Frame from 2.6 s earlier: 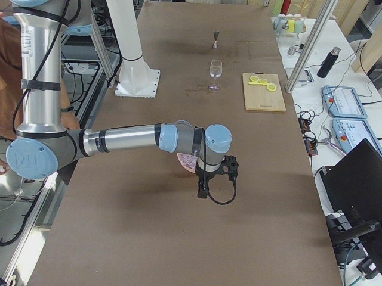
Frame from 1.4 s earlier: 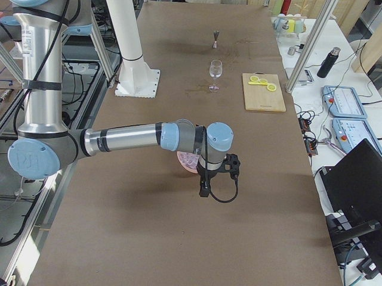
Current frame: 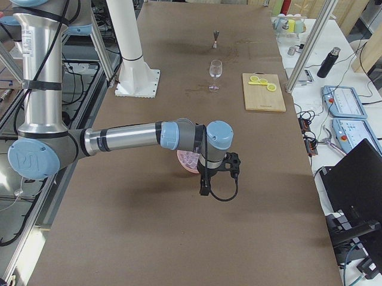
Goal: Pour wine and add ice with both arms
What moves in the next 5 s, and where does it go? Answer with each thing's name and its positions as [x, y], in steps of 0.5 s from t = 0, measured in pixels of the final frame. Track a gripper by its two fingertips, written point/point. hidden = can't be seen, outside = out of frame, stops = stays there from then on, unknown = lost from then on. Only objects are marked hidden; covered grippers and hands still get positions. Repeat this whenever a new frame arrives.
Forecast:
robot's left gripper: outside outside outside outside [221, 2]/[221, 7] [220, 6]/[218, 11] [217, 12]/[214, 18] [212, 16]/[211, 21] [210, 19]/[209, 24] [206, 25]/[206, 31] [206, 30]/[206, 36]

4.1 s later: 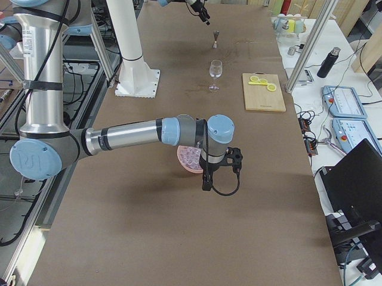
robot's left gripper: [209, 20]/[209, 26] [205, 27]/[206, 33] [206, 31]/[206, 38] [207, 35]/[207, 41] [209, 37]/[209, 43] [211, 37]/[212, 43] [212, 38]/[212, 44] stops

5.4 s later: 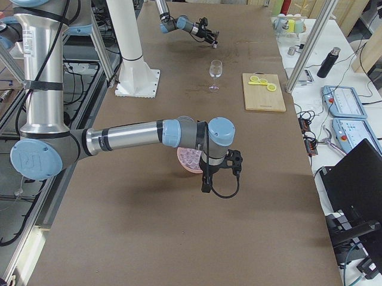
robot's left gripper: [216, 39]/[217, 44] [218, 39]/[218, 45] [219, 40]/[220, 44] [220, 41]/[220, 43] [220, 41]/[220, 43] [220, 41]/[220, 42] [221, 41]/[221, 42] [223, 40]/[223, 41] [223, 43]/[223, 44] [224, 46]/[224, 47] [224, 47]/[223, 48]

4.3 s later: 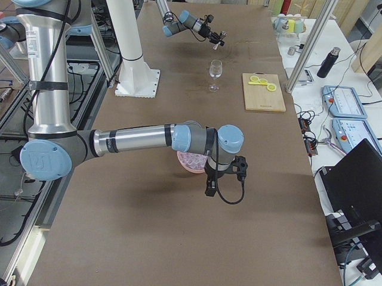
steel jigger: [220, 40] [218, 43] [216, 45] [213, 46] [212, 44] [212, 41] [212, 39] [212, 42] [213, 45] [212, 46] [211, 47]
robot's left gripper: [224, 45]/[223, 46] [225, 46]/[224, 47] [221, 51]/[220, 52] [216, 54]/[215, 54] [216, 53]/[214, 54] [216, 50]/[214, 51] [216, 47]/[214, 49] [216, 51]/[214, 52] [216, 52]/[214, 54] [216, 53]/[214, 55] [213, 54]/[211, 56]
robot's right gripper: [208, 173]/[208, 193] [209, 173]/[209, 193] [210, 172]/[210, 192] [211, 173]/[210, 193] [212, 173]/[212, 193] [213, 173]/[213, 193] stops

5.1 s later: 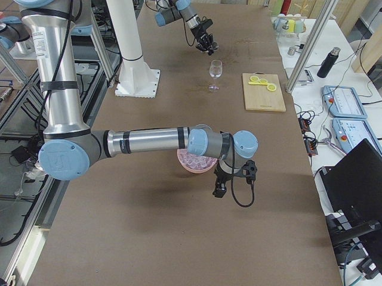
robot's left gripper: [213, 55]/[211, 56] [211, 55]/[209, 57] [210, 55]/[208, 57] [210, 56]/[208, 58] [211, 58]/[209, 60] [211, 58]/[209, 60] [211, 56]/[209, 58] [212, 54]/[210, 56] [214, 50]/[212, 52] stops
robot's right gripper: [216, 174]/[215, 194] [216, 175]/[215, 195] [216, 177]/[215, 196] [217, 178]/[216, 198] [217, 178]/[216, 198] [220, 172]/[220, 192] [221, 169]/[222, 188] stops

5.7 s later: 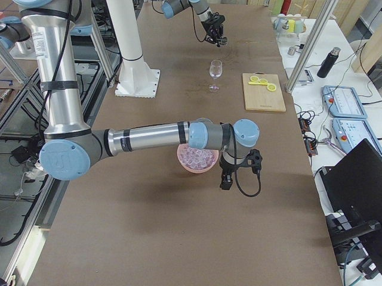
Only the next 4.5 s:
steel jigger: [220, 41] [224, 35] [228, 30] [231, 28] [231, 30] [231, 30] [231, 30] [230, 31] [229, 33] [228, 35]
robot's left gripper: [221, 46]/[219, 48] [227, 42]/[225, 44] [232, 34]/[232, 36] [234, 33]/[234, 34] [234, 35]/[234, 36] [236, 34]/[236, 35] [237, 30]/[237, 32] [234, 34]/[234, 36] [233, 36]/[233, 37] [232, 38]/[232, 40]
robot's right gripper: [222, 167]/[222, 187] [222, 164]/[223, 183] [222, 161]/[224, 180] [223, 159]/[224, 178] stops

